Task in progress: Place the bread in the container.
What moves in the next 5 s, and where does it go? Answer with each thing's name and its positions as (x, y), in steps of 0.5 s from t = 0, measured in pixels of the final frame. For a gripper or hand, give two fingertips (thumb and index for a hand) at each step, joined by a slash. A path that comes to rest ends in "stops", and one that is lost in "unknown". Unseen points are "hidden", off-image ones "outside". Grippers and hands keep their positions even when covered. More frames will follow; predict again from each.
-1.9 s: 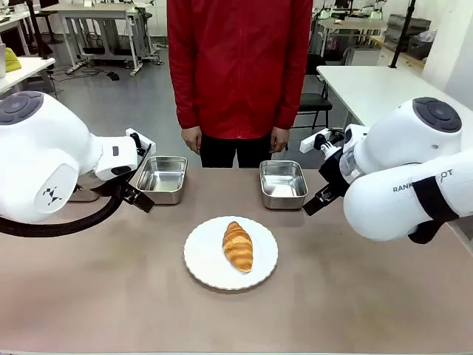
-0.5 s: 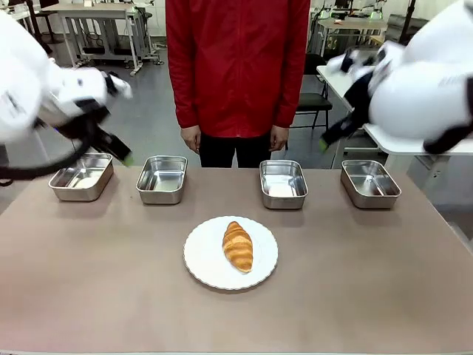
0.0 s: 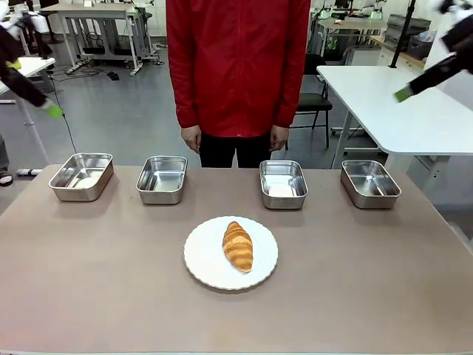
robot's left gripper: (54, 116)/(41, 103) (18, 113)/(9, 99) (19, 114)/(9, 99) outside outside outside (1, 76)/outside (4, 81)/outside stops
robot's right gripper: (422, 88)/(400, 98) (469, 91)/(450, 101) (472, 86)/(451, 97) outside outside outside outside/(468, 73) stops

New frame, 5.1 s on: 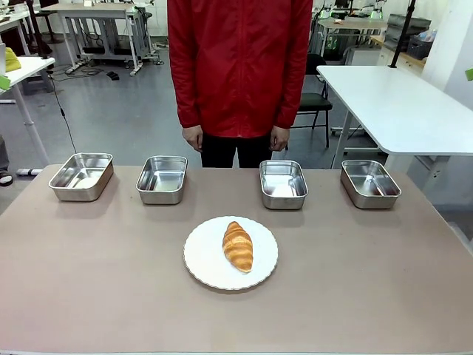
hand on the left: (200, 147)/(200, 152) (199, 147)/(198, 152) (195, 147)/(193, 153) (187, 147)/(182, 154) (180, 147)/(171, 154) (138, 139)/(126, 148) (109, 133)/(96, 142) (113, 131)/(99, 141) (116, 128)/(102, 137) (112, 131)/(98, 141) (109, 133)/(95, 144)
hand on the right: (271, 146)/(271, 150) (270, 147)/(270, 151) (269, 147)/(270, 152) (270, 147)/(270, 152) (270, 147)/(270, 152) (272, 147)/(271, 151) (276, 146)/(276, 151) (285, 147)/(285, 151) (293, 148)/(292, 152) (282, 147)/(280, 151) (274, 146)/(272, 150)
robot's left gripper: (5, 84)/outside (5, 84)/outside (5, 84)/outside (5, 84)/outside (5, 84)/outside (5, 84)/outside (5, 84)/outside (5, 84)/outside (5, 84)/outside (26, 92)/(5, 86) (120, 123)/(90, 119)

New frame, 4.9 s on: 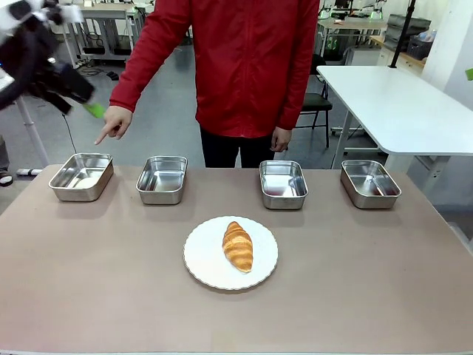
robot's left gripper: (99, 114)/(71, 111) (191, 164)/(154, 162) (197, 168)/(160, 166) (222, 184)/(183, 183) (256, 208)/(215, 211) (265, 237)/(227, 240) (263, 241)/(225, 244) (255, 243)/(218, 246) (256, 246)/(220, 248) (253, 250)/(226, 250) (247, 251)/(228, 251)

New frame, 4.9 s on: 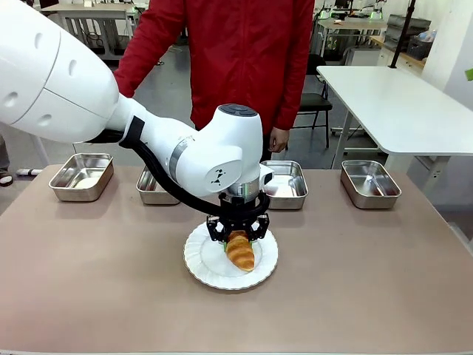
croissant: (240, 247) (206, 224) (172, 200) (138, 177) (129, 178) (111, 173) (89, 164) (80, 164) (79, 169) (84, 174) (86, 177)
robot's left gripper: (249, 251)/(227, 251) (246, 250)/(229, 250) (225, 204)/(208, 205) (155, 177)/(141, 178) (140, 181)/(126, 180) (116, 169)/(103, 169) (92, 160)/(80, 158) (94, 167)/(83, 165) (92, 170)/(77, 166) (93, 166)/(69, 160) (91, 161)/(67, 155)

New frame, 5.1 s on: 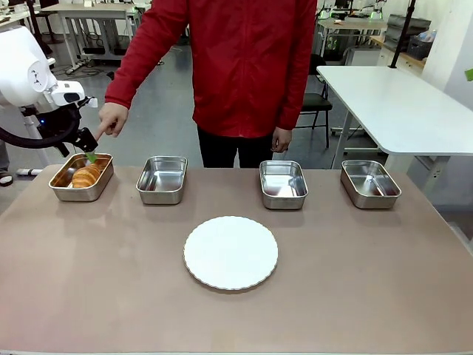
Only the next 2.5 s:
hand on the left: (106, 130)/(94, 141) (107, 132)/(95, 142) (201, 143)/(200, 147) (199, 145)/(197, 149) (198, 146)/(195, 150) (196, 147)/(192, 152)
robot's left gripper: (91, 161)/(67, 155) (91, 162)/(67, 157) (91, 162)/(67, 157) (70, 141)/(42, 136) (53, 143)/(21, 139) (52, 161)/(20, 154)

